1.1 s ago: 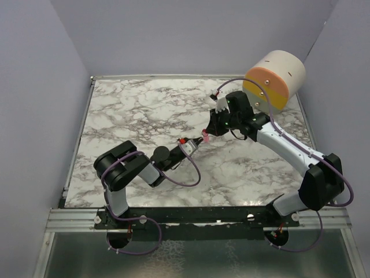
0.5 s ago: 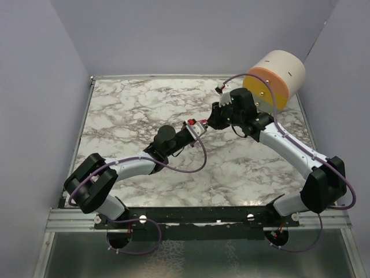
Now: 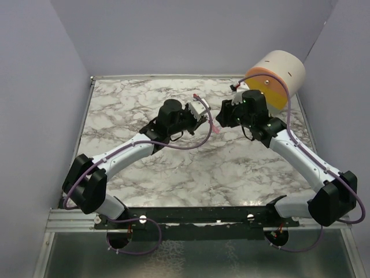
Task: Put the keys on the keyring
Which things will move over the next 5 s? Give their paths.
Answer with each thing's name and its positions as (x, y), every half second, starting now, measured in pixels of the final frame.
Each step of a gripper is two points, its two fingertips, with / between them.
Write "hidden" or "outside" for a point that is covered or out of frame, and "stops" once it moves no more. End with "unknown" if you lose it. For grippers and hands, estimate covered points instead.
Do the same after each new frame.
keyring with pink strap: (213, 126) (210, 123) (213, 127) (213, 130) (212, 132) (211, 135) (207, 136) (205, 136) stops
robot's left gripper: (205, 118)/(205, 119) (204, 117)/(205, 118) (210, 122)/(211, 122) (225, 121)/(225, 121) (217, 133)/(217, 133) (209, 135)/(209, 135) (185, 132)/(189, 136) (167, 117)/(184, 127) (159, 120)/(179, 125) (141, 125)/(162, 126) (126, 131)/(147, 129)
robot's right gripper: (218, 117)/(226, 115) (227, 123)/(236, 122) (237, 122)/(246, 121) (243, 120)/(253, 119) (244, 119)/(253, 118) (242, 120)/(252, 119) (241, 120)/(250, 119) (239, 121)/(249, 120) (237, 130)/(254, 132) (247, 133)/(262, 140) (249, 135)/(263, 142)

